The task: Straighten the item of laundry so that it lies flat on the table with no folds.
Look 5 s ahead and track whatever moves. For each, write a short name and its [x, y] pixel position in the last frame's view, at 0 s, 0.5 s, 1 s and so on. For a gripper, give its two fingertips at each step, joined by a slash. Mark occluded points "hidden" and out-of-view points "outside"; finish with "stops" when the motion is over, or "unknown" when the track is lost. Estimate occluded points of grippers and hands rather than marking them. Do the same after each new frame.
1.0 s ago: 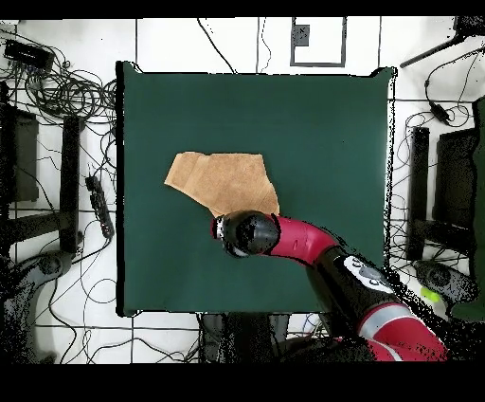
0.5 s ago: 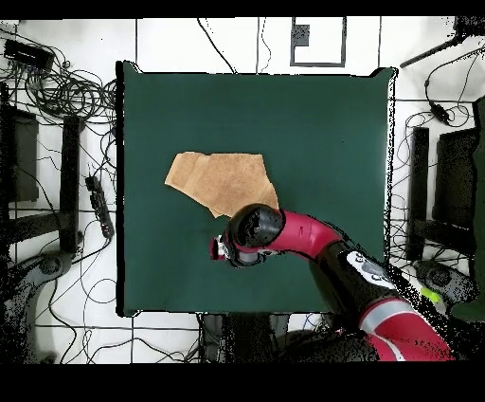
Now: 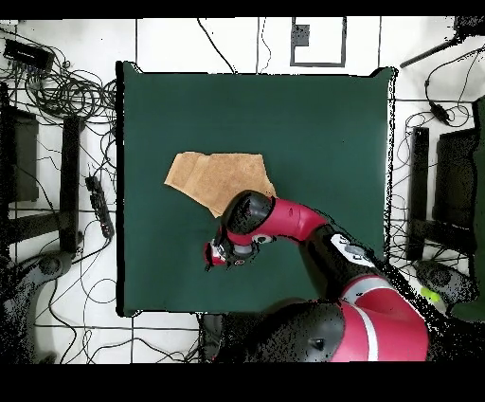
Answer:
gripper: [209, 267]/[223, 267] [209, 249]/[223, 250] [208, 247]/[221, 248] [206, 243]/[219, 243] [202, 237]/[214, 236] [192, 226]/[204, 224] [185, 229]/[197, 226] [177, 228]/[189, 222] [175, 228]/[186, 220] [176, 230]/[185, 219] [165, 231]/[172, 217]

